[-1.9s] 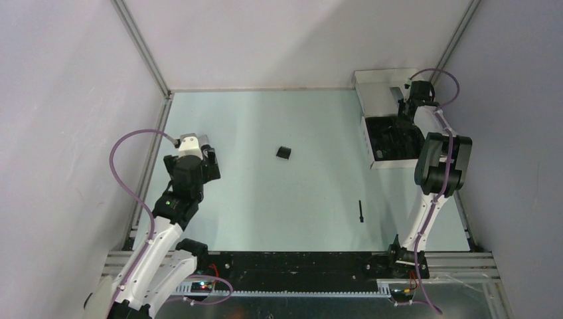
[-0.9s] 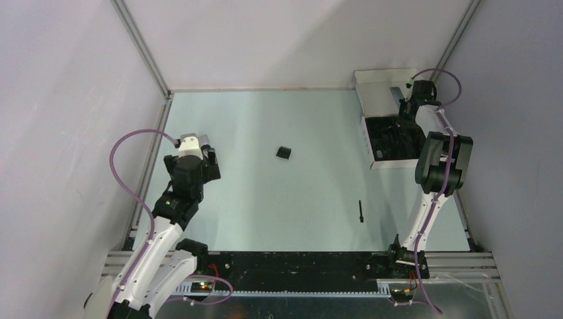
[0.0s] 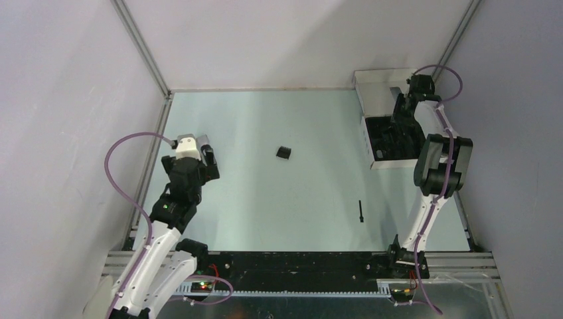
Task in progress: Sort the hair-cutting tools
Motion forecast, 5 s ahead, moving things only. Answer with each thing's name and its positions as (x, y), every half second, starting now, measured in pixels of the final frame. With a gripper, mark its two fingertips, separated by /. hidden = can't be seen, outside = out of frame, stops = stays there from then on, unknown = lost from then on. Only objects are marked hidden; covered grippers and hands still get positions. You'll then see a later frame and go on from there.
black comb attachment: (283, 152) (283, 152) (283, 152) (283, 152) (283, 152) (285, 155) (294, 172) (302, 188) hidden hidden (300, 183)
robot's left gripper: (182, 166)/(209, 161) (184, 167)/(211, 160) (202, 165)/(227, 159) (207, 165)/(232, 160) (201, 175)/(227, 172) stops
robot's right gripper: (393, 122)/(400, 123) (359, 126)/(374, 130) (323, 161)/(340, 163) (300, 164)/(318, 165) (277, 152)/(296, 151) (278, 151)/(293, 148) (287, 156)/(296, 154) (296, 186)/(311, 183) (301, 198)/(317, 193) (286, 202)/(301, 197) (269, 184)/(283, 175)

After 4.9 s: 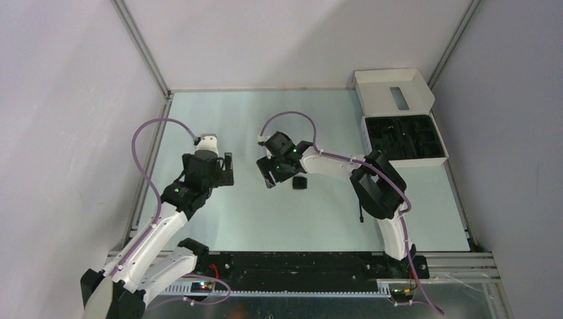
black comb attachment: (300, 183) (300, 183) (300, 183) (300, 183) (302, 184) (311, 180) hidden (399, 137) (397, 142) stops
robot's left gripper: (201, 172)/(227, 171) (192, 169)/(220, 166) (185, 173)/(213, 169) (184, 173)/(212, 168) (185, 172)/(212, 168) (187, 172)/(215, 169) (189, 166)/(216, 162) (187, 161)/(215, 156) stops
robot's right gripper: (269, 186)/(283, 178) (295, 179)/(304, 165) (303, 186)/(307, 170) (300, 189)/(303, 174) (301, 188)/(303, 177) (311, 186)/(317, 176) (351, 152)/(362, 147) (394, 136)/(407, 136) (394, 144)/(406, 144) stops

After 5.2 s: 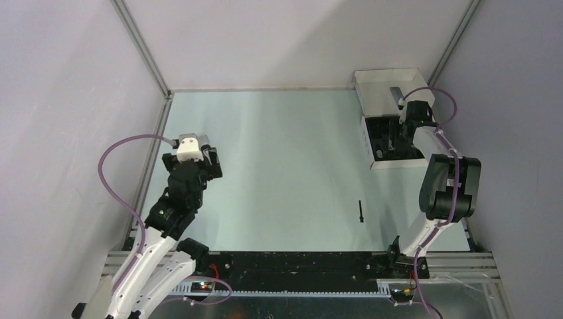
robot's right gripper: (393, 148)/(407, 148) (396, 143)/(410, 144) (401, 146)/(404, 147) (401, 149)/(402, 149) (400, 124)/(413, 127) (367, 177)/(381, 179) (355, 208)/(368, 210) (347, 218)/(358, 220) (314, 196)/(324, 196) (344, 188)/(354, 189) (354, 199)/(359, 200)

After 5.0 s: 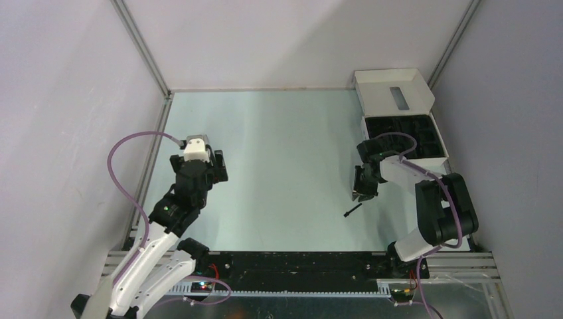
thin black cleaning brush: (353, 210) (354, 218) (355, 219) (350, 219) (343, 220) (330, 212) (324, 207) (325, 197) (350, 178) (382, 155) (388, 136)
robot's left gripper: (192, 164)/(220, 161) (194, 164)/(221, 161) (194, 163)/(221, 160) (192, 163)/(220, 160) (192, 163)/(220, 161) (192, 163)/(220, 161) (201, 164)/(228, 162) (225, 169)/(248, 166) (212, 170)/(237, 167) (195, 165)/(222, 163) (193, 164)/(221, 162)
robot's right gripper: (354, 199)/(358, 200) (353, 214)/(358, 215) (348, 211)/(359, 213) (350, 219)/(360, 220) (344, 218)/(346, 218) (330, 209)/(330, 209) (324, 205)/(325, 205) (321, 199)/(321, 199) (352, 173)/(352, 173) (388, 155)/(388, 155) (392, 141)/(392, 141)

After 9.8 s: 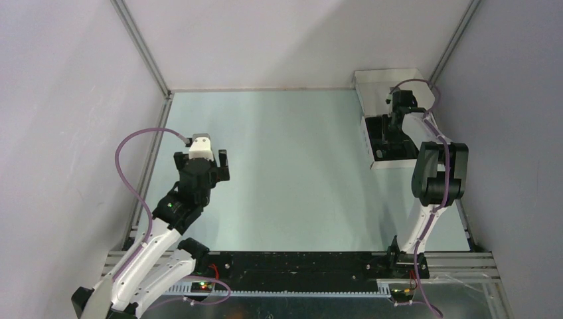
black and silver hair clipper: (208, 154) (208, 154) hidden hidden (208, 154) (208, 155) (210, 158) (237, 168) (257, 177) (269, 184) (269, 183)
robot's left gripper: (194, 162)/(221, 160) (194, 162)/(222, 160) (198, 161)/(224, 156) (180, 167)/(203, 155) (186, 165)/(205, 155) (201, 164)/(215, 157) (207, 166)/(214, 163) (237, 172)/(246, 172) (258, 183)/(266, 185) (266, 189)/(274, 192) (267, 187)/(275, 191)
robot's right gripper: (387, 144)/(395, 144) (390, 124)/(401, 125) (394, 139)/(412, 145) (390, 151)/(416, 159) (376, 152)/(401, 158) (375, 152)/(400, 157) (377, 152)/(401, 157) (343, 162)/(362, 165) (298, 165)/(313, 172) (277, 166)/(290, 173) (276, 165)/(280, 168)

